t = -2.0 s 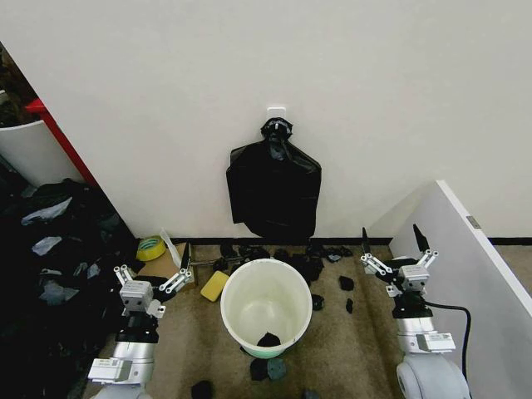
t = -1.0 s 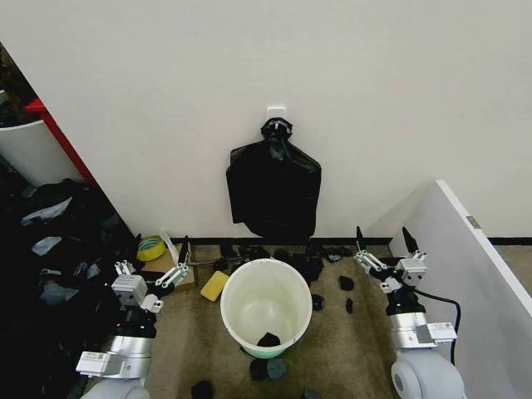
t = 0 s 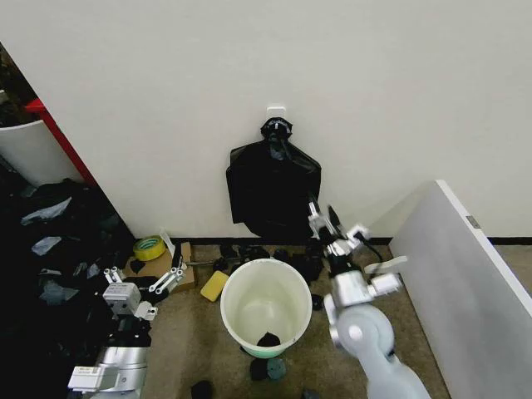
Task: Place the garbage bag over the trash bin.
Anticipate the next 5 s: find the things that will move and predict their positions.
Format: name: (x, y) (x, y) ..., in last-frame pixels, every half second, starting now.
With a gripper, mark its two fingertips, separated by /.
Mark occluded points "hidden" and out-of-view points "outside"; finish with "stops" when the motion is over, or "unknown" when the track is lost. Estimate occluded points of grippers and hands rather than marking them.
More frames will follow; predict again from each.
black garbage bag: (275, 189) (275, 189) (275, 189) (275, 188) (274, 187) (272, 187) (270, 186) (272, 198) (272, 208) (271, 209) (280, 204)
robot's right gripper: (323, 200)/(308, 189) (287, 177)/(278, 165) (282, 166)/(272, 154) (282, 149)/(276, 141) (277, 144)/(276, 144) (273, 172)/(273, 172) (261, 221)/(261, 221) (257, 258)/(257, 258) (254, 284)/(254, 284) (258, 282)/(258, 282) (290, 252)/(279, 256)

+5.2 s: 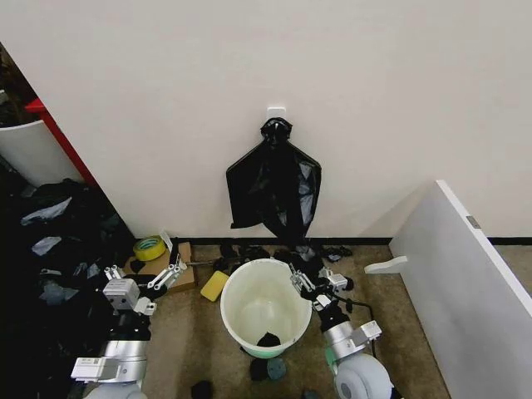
black garbage bag: (286, 202) (278, 200) (271, 198) (267, 196) (268, 196) (275, 197) (280, 197) (276, 196) (272, 193) (274, 193) (278, 194)
robot's left gripper: (131, 241)/(175, 241) (131, 240)/(175, 240) (132, 242)/(175, 242) (131, 243)/(174, 242) (132, 243)/(174, 242) (133, 243)/(175, 242) (134, 243)/(176, 242) (168, 221)/(204, 231) (215, 199)/(242, 223) (242, 191)/(257, 221) (259, 199)/(264, 216)
robot's right gripper: (308, 252)/(290, 254) (315, 263)/(285, 266) (295, 234)/(262, 251) (289, 217)/(257, 231) (300, 217)/(272, 230) (303, 219)/(289, 225) (306, 223)/(306, 223) (290, 222)/(290, 222) (273, 220)/(273, 220) (271, 216)/(271, 216) (272, 215)/(272, 215)

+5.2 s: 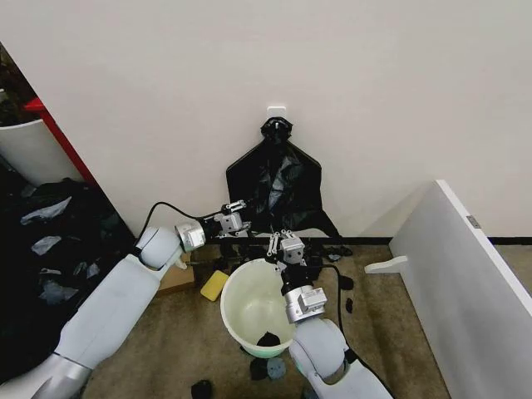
black garbage bag: (279, 195) (278, 195) (274, 194) (276, 198) (277, 199) (277, 197) (275, 197) (267, 195) (272, 197) (268, 197) (272, 197)
robot's left gripper: (260, 203)/(264, 214) (256, 202)/(256, 202) (238, 204)/(238, 204) (247, 193)/(257, 209) (253, 194)/(259, 225) (255, 200)/(260, 220) (253, 203)/(255, 204) (248, 211)/(248, 211) (251, 189)/(256, 204) (252, 179)/(253, 210) (252, 186)/(251, 209)
robot's right gripper: (273, 215)/(273, 215) (271, 218)/(271, 218) (275, 218)/(275, 218) (265, 220)/(265, 220) (264, 219)/(264, 219) (264, 219)/(264, 219) (267, 220)/(267, 221) (283, 228)/(283, 228) (268, 225)/(267, 225) (264, 221)/(264, 221) (265, 221)/(265, 221)

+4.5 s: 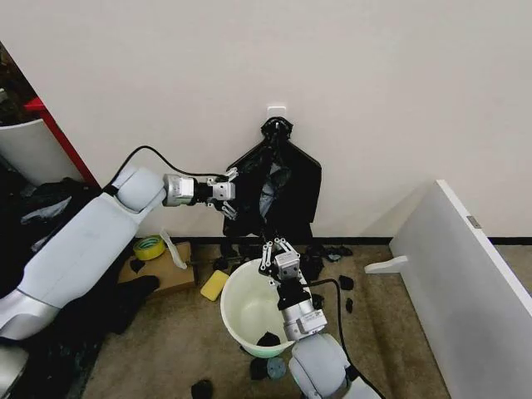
black garbage bag: (268, 197) (272, 197) (274, 196) (271, 199) (269, 209) (270, 209) (271, 205) (272, 201) (271, 202) (270, 199) (274, 198)
robot's left gripper: (252, 179)/(253, 210) (252, 186)/(251, 209) (249, 200)/(250, 204) (246, 195)/(246, 195) (256, 226)/(256, 226) (252, 216)/(252, 216) (241, 206)/(249, 217) (228, 199)/(235, 232) (235, 159)/(244, 193) (256, 183)/(252, 216) (253, 193)/(249, 223)
robot's right gripper: (264, 221)/(264, 221) (265, 221)/(265, 221) (270, 220)/(270, 220) (276, 224)/(275, 224) (285, 235)/(285, 235) (281, 228)/(281, 228) (275, 221)/(275, 221) (271, 221)/(270, 221) (262, 223)/(262, 223) (268, 219)/(268, 219) (265, 218)/(265, 218)

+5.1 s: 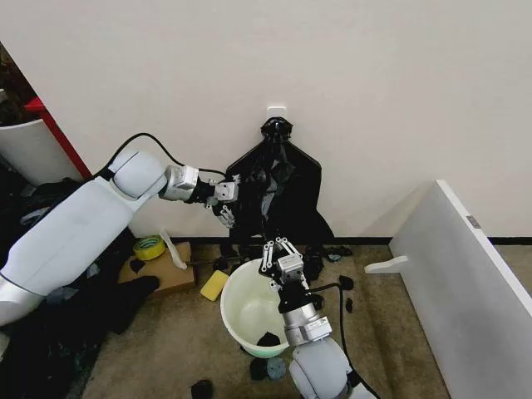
black garbage bag: (275, 198) (275, 197) (276, 196) (276, 195) (277, 199) (279, 208) (283, 220) (286, 233) (289, 248) (283, 258) (282, 273)
robot's left gripper: (254, 191)/(251, 222) (254, 202)/(250, 230) (249, 201)/(249, 211) (247, 198)/(247, 198) (251, 192)/(251, 192) (245, 211)/(245, 211) (215, 201)/(215, 201) (226, 211)/(226, 211) (252, 239)/(252, 239) (247, 233)/(248, 233) (253, 263)/(253, 263)
robot's right gripper: (265, 219)/(265, 219) (265, 219)/(265, 219) (266, 219)/(266, 219) (267, 220)/(267, 220) (276, 224)/(276, 224) (300, 238)/(300, 238) (333, 248)/(332, 248) (345, 245)/(345, 245) (340, 245)/(340, 245) (334, 257)/(333, 257) (325, 274)/(325, 273)

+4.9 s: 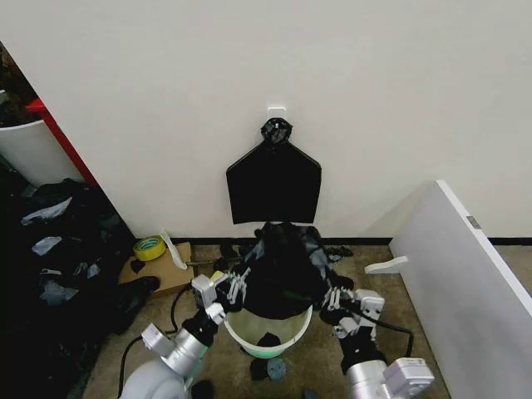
black garbage bag: (283, 270) (278, 287) (274, 301) (273, 306) (270, 312) (267, 318) (267, 329) (265, 335) (270, 329) stops
robot's left gripper: (253, 253)/(253, 253) (246, 277)/(246, 277) (255, 292)/(255, 292) (235, 304)/(235, 304) (218, 325)/(218, 325) (208, 332)/(209, 332) (217, 354)/(217, 354) (215, 356)/(216, 356) (225, 351)/(225, 351) stops
robot's right gripper: (329, 266)/(329, 266) (319, 290)/(319, 290) (318, 302)/(318, 302) (326, 329)/(326, 329) (324, 343)/(324, 343) (322, 353)/(322, 353) (322, 352)/(322, 352) (322, 342)/(322, 342) (325, 338)/(324, 338) (339, 341)/(318, 349) (342, 326)/(309, 332)

